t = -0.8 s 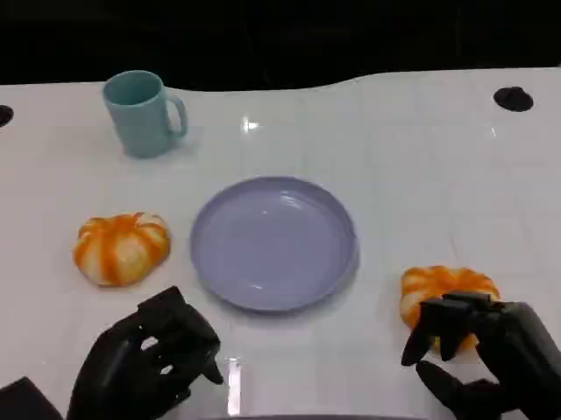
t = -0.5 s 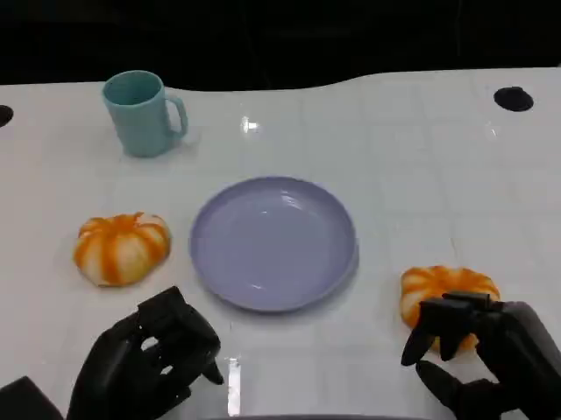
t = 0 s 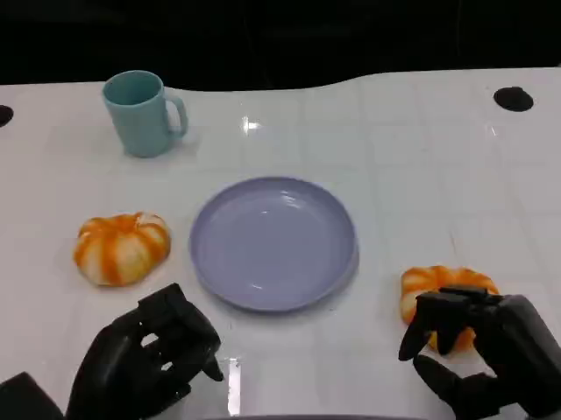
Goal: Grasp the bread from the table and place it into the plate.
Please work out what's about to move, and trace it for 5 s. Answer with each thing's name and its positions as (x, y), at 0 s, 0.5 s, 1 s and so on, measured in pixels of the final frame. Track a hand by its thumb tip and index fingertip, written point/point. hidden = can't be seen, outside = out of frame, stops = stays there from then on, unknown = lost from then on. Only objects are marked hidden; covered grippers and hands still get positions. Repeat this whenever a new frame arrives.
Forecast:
orange-striped bread roll: (450, 307) (450, 307) (450, 307) (450, 307) (446, 300) (442, 294) (445, 278) (430, 245) (367, 219) (318, 222) (292, 242)
left robot hand: (221, 379)/(205, 354) (220, 374)/(204, 350) (220, 373)/(204, 349) (223, 375)/(207, 351) (223, 374)/(208, 350) (224, 373)/(208, 350) (224, 373)/(209, 349) (224, 373)/(209, 349) (229, 376)/(213, 352) (232, 378)/(217, 354) (233, 379)/(219, 354)
right robot hand: (415, 359)/(401, 358) (413, 354)/(394, 349) (439, 362)/(394, 294) (465, 372)/(415, 267) (451, 354)/(410, 266) (436, 336)/(405, 266) (430, 314)/(408, 261) (414, 280)/(396, 236) (354, 254)/(334, 211) (314, 250)/(290, 200) (299, 256)/(273, 193)

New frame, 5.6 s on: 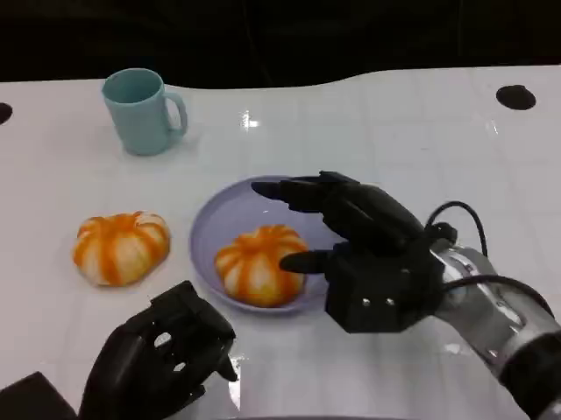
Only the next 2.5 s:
right robot hand: (281, 263)/(252, 186) (328, 311)/(293, 219) (365, 320)/(341, 303) (385, 336)/(363, 326) (406, 352)/(385, 350) (422, 365)/(402, 369)

